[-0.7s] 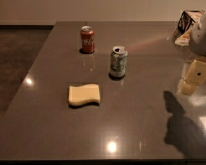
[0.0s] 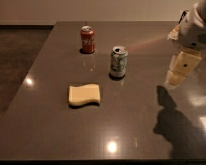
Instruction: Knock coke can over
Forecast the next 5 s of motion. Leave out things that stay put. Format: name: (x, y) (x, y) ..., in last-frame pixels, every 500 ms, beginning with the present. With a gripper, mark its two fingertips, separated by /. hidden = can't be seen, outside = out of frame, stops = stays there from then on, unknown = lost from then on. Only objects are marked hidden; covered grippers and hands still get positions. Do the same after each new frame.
robot gripper: (170, 88)/(166, 82) (147, 77)/(144, 72) (123, 66)/(122, 62) (104, 58)/(103, 54) (93, 54)/(92, 50) (84, 51)/(83, 46) (79, 47)/(79, 43) (78, 45)/(78, 41) (80, 43)/(81, 39) (83, 42)/(84, 37) (84, 43)/(85, 38)

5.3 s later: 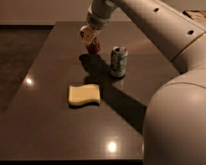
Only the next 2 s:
red coke can: (90, 40) (96, 47) (99, 54) (99, 61) (98, 63)
robot gripper: (86, 44)/(86, 39) (92, 51)/(92, 45) (96, 59)/(96, 53) (95, 66)/(95, 59) (95, 70)/(95, 63)

